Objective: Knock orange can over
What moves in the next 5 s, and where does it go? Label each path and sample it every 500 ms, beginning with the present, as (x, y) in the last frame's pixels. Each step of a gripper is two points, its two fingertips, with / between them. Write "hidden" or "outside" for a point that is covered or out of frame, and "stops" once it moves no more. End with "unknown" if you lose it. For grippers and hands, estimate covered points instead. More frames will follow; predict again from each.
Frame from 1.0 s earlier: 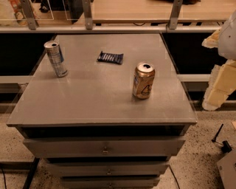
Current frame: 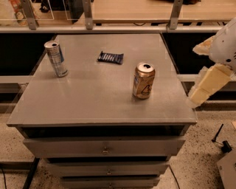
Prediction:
orange soda can: (143, 81) (143, 81) (143, 81) (143, 81) (143, 81) (142, 81) (139, 83) (138, 77) (133, 71) (120, 84) (122, 94)
robot gripper: (190, 105)/(194, 50) (173, 104)/(183, 54) (157, 103)/(172, 58) (150, 102)/(167, 59) (143, 102)/(160, 60) (137, 99)/(151, 63) (129, 90)/(143, 68) (128, 85)/(139, 61) (122, 81)/(130, 54) (111, 98)/(113, 70) (117, 109)/(118, 83)

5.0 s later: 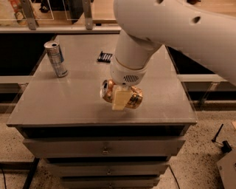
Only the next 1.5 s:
orange soda can: (122, 94) (141, 86) (158, 78) (154, 84)
robot gripper: (117, 109)/(118, 83) (139, 102)/(137, 79) (157, 93)/(152, 74) (163, 98)/(152, 74)

